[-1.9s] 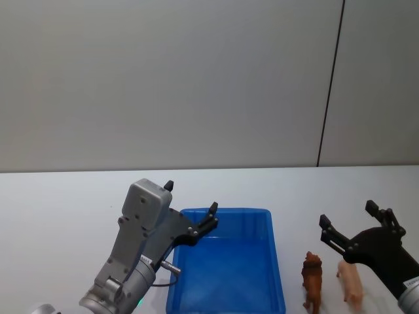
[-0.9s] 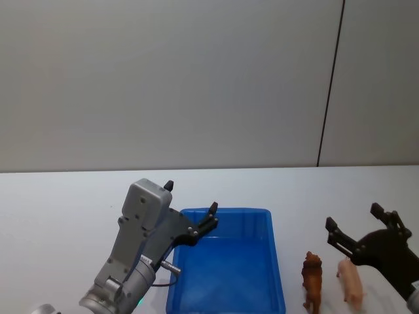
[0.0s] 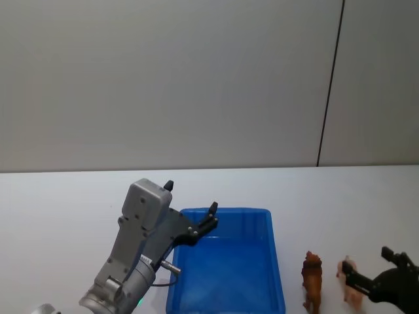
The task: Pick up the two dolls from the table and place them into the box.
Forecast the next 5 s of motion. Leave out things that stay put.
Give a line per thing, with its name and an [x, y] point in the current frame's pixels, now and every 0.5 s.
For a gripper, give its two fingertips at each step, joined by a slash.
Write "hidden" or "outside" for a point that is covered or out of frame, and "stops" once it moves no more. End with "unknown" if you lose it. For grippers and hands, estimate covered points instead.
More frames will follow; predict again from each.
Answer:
pink toy pig: [351, 283] [351, 283] [351, 274] [351, 264] [330, 250] [295, 234] [254, 233] [208, 260] stops
robot's right gripper: [345, 267]/[382, 253] [335, 283]/[371, 270] [334, 287]/[361, 278] [343, 276]/[357, 271] [335, 238]/[349, 233] [295, 213]/[308, 207] [254, 229]/[267, 221] [236, 234]/[264, 217] [262, 233]/[296, 216] [286, 250]/[321, 236] [293, 261]/[326, 252]

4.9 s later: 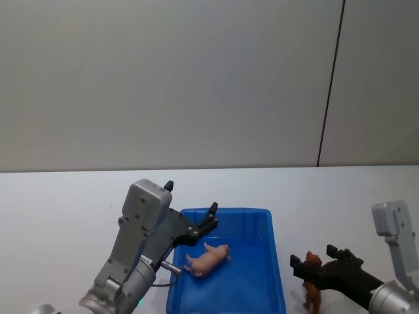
brown toy lion: [312, 282] [312, 282] [314, 270] [305, 238] [272, 240] [250, 256] [249, 266] stops
robot's left gripper: [170, 182]/[212, 203] [170, 182]/[212, 203] [170, 182]/[212, 203] [170, 182]/[212, 203] [170, 182]/[212, 203] [170, 182]/[212, 203] [170, 182]/[212, 203] [170, 182]/[212, 203] [149, 195]/[192, 213] [107, 238]/[152, 251] [93, 270]/[137, 281]
robot's right gripper: [292, 260]/[327, 250] [298, 262]/[320, 257] [304, 255]/[318, 253] [296, 214]/[310, 211] [265, 186]/[278, 182] [233, 199]/[256, 192] [244, 206]/[276, 196] [275, 213]/[307, 201] [285, 215]/[317, 203] [288, 216]/[320, 204] [289, 216]/[321, 204]

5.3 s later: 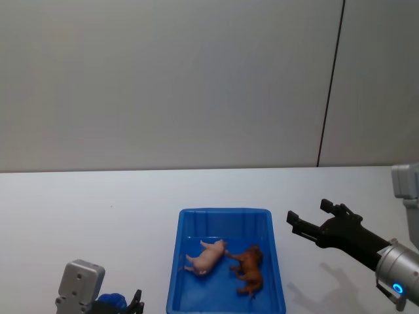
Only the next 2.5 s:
blue toy figure: [111, 309] [111, 309] [111, 307] [132, 279] [179, 258] [219, 289]
robot's left gripper: [93, 281]/[136, 292] [94, 288]/[133, 299] [101, 290]/[125, 296] [123, 258]/[143, 265] [176, 225]/[193, 234] [208, 208]/[244, 231]

